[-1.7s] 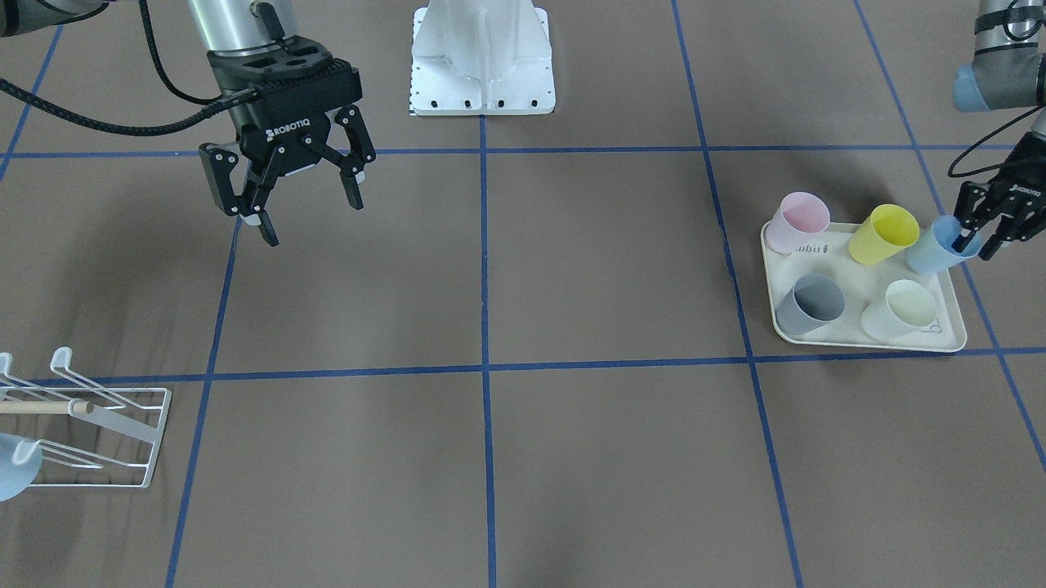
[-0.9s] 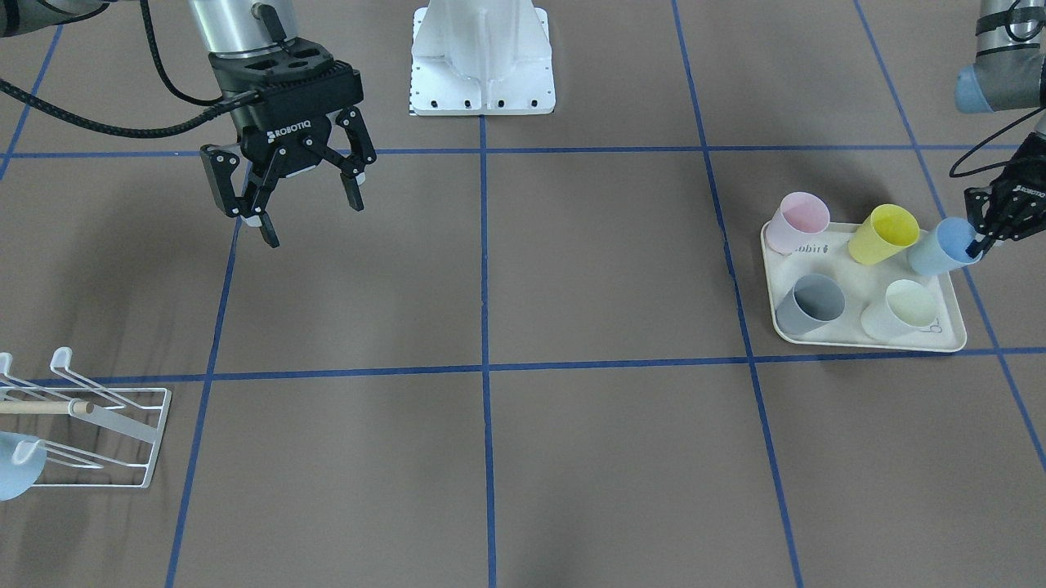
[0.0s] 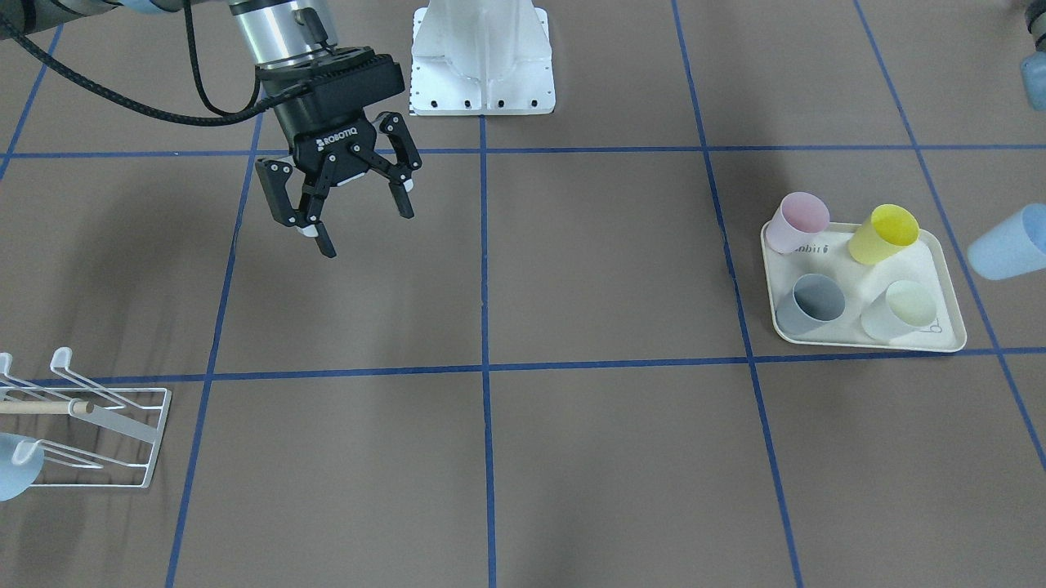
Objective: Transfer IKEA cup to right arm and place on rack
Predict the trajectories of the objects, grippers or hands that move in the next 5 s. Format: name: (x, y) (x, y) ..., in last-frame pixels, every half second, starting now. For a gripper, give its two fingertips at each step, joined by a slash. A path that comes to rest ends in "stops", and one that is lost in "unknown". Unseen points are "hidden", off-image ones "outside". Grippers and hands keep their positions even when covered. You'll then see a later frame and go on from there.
light blue cup: (1010, 243) (845, 186) (680, 128) (610, 111) (580, 110) (549, 110) (540, 109) (536, 108) stops
robot's left gripper: outside (962, 188)/(961, 187) (722, 140)/(722, 139) (611, 132)/(610, 131) (575, 131)/(574, 130) (576, 132)/(575, 131) (570, 131)/(569, 130) (565, 131)/(564, 130) stops
robot's right gripper: (404, 218)/(334, 254) (471, 192)/(414, 235) (497, 149)/(453, 197) (516, 117)/(476, 166) (529, 103)/(489, 149) (530, 100)/(490, 146) (531, 97)/(492, 143) (532, 94)/(493, 140) stops

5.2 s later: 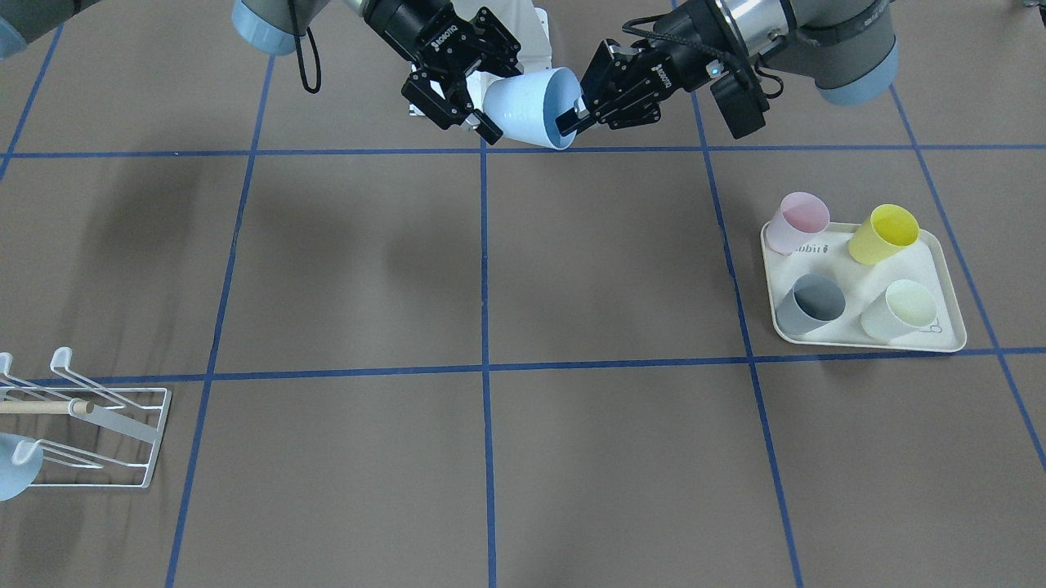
light blue cup: (533, 108) (532, 106) (531, 104) (529, 106) (480, 145) (393, 212) (257, 270) (79, 321) hidden hidden hidden
robot's left gripper: (562, 130)/(561, 129) (562, 130)/(560, 129) (562, 130)/(558, 126) (594, 144)/(559, 103) (673, 163)/(635, 119) (770, 196)/(726, 154) (814, 203)/(764, 163) stops
robot's right gripper: (533, 99)/(501, 138) (533, 103)/(505, 136) (533, 104)/(505, 137) (532, 104)/(505, 137) (513, 128)/(482, 159) (415, 194)/(381, 225) (259, 258)/(223, 291) (62, 305)/(33, 339) outside outside outside

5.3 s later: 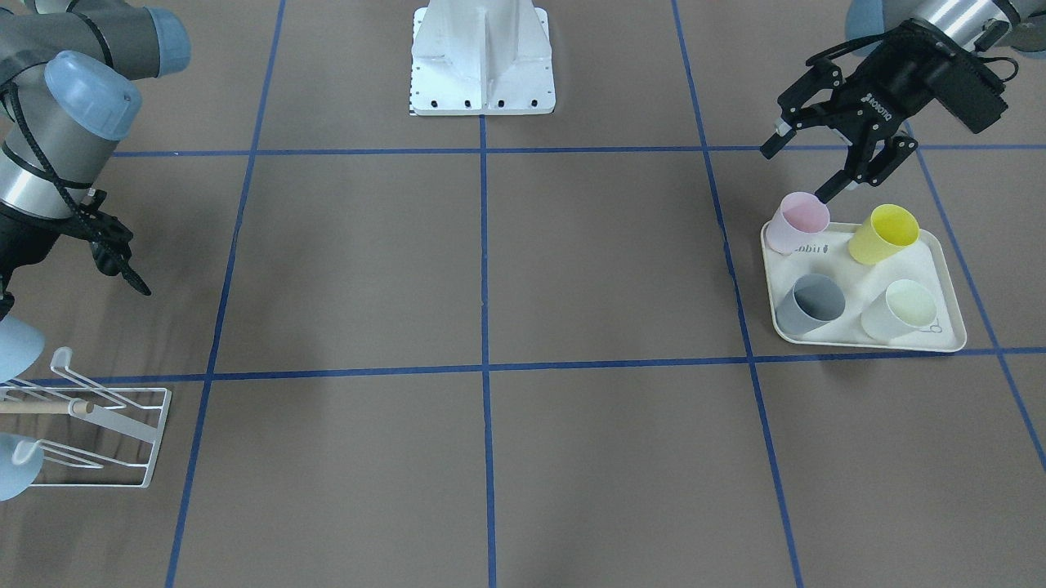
light blue cup: (5, 351) (10, 357) (15, 363) (23, 368) (32, 374) stops
robot's left gripper: (816, 198)/(765, 156) (816, 197)/(765, 156) (816, 198)/(765, 156) (816, 198)/(765, 157) (817, 198)/(766, 157) (875, 209)/(818, 172) (968, 253)/(900, 227) (985, 273)/(922, 249) (989, 253)/(932, 231) (962, 245)/(907, 224) (943, 244)/(894, 224)
robot's right gripper: outside outside outside outside outside (73, 307)/(37, 347) (213, 261)/(144, 291) (351, 206)/(280, 234) (374, 194)/(306, 222) stops

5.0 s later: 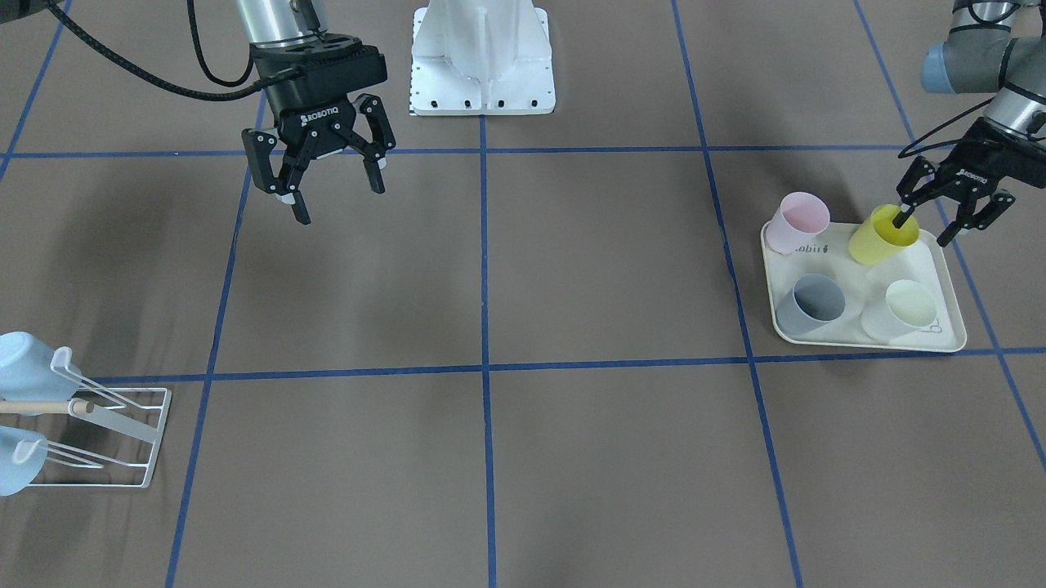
yellow cup: (883, 235) (883, 235) (886, 233) (893, 229) (868, 202) (817, 157) (766, 112) (688, 100) (595, 103) (511, 106) (501, 110)
robot's left gripper: (941, 244)/(895, 225) (920, 244)/(903, 237) (915, 244)/(903, 239) (911, 241)/(910, 240) (950, 220)/(948, 219) (948, 182)/(947, 181) (859, 134)/(858, 132) (653, 104)/(652, 103) (570, 114)/(569, 113) (548, 125)/(547, 124) (541, 141)/(540, 140)
robot's right gripper: (376, 194)/(308, 222) (374, 196)/(306, 224) (373, 197)/(305, 225) (373, 197)/(305, 225) (381, 195)/(314, 223) (417, 216)/(356, 250) (449, 204)/(396, 243) (482, 160)/(440, 205) (475, 135)/(439, 182) (477, 124)/(441, 173) (481, 121)/(444, 170)

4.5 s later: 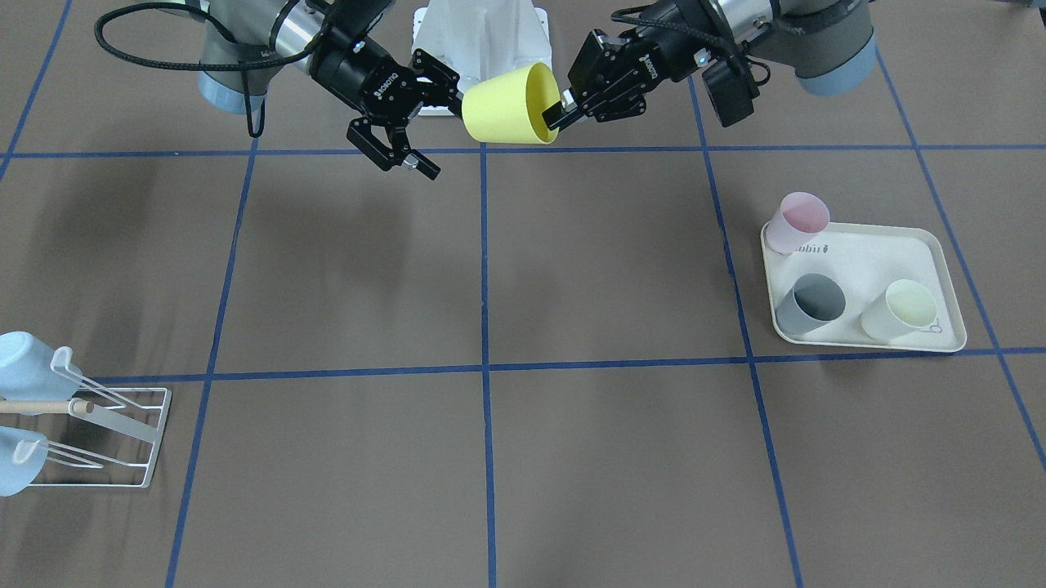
yellow cup: (512, 106) (502, 109) (493, 112) (486, 115) (483, 116) (481, 120) stops
robot's left gripper: (549, 124)/(548, 123) (541, 140)/(540, 139) (527, 134)/(526, 133) (519, 129)/(518, 128) (517, 129)/(516, 129) (516, 136)/(514, 135) (515, 141)/(514, 140) (512, 142)/(511, 141) (511, 142)/(510, 142) (510, 140)/(509, 139) (526, 147)/(503, 125)
robot's right gripper: (476, 125)/(440, 174) (481, 121)/(444, 170) (484, 119)/(447, 168) (484, 121)/(446, 169) (484, 119)/(447, 166) (484, 117)/(449, 164) (485, 117)/(449, 164) (487, 120)/(456, 161) stops

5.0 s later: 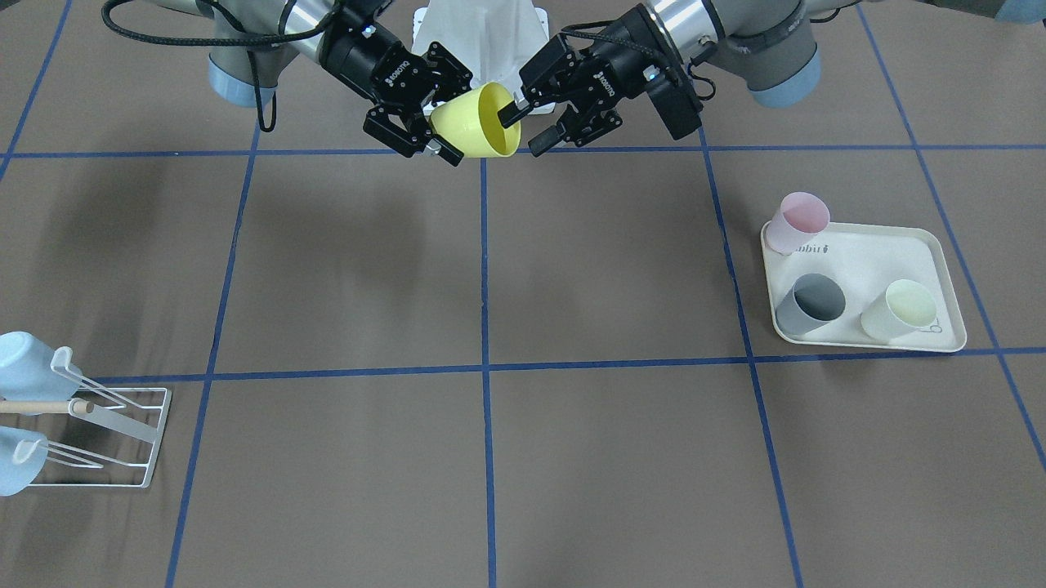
yellow cup: (476, 122) (407, 179) (338, 236) (278, 286) hidden hidden hidden hidden hidden hidden hidden
robot's left gripper: (528, 148)/(504, 124) (585, 174)/(546, 137) (641, 210)/(597, 176) (647, 214)/(602, 181) stops
robot's right gripper: (490, 123)/(463, 159) (474, 151)/(443, 184) (409, 216)/(372, 242) (261, 285)/(219, 310) (27, 319)/outside outside outside outside outside outside outside

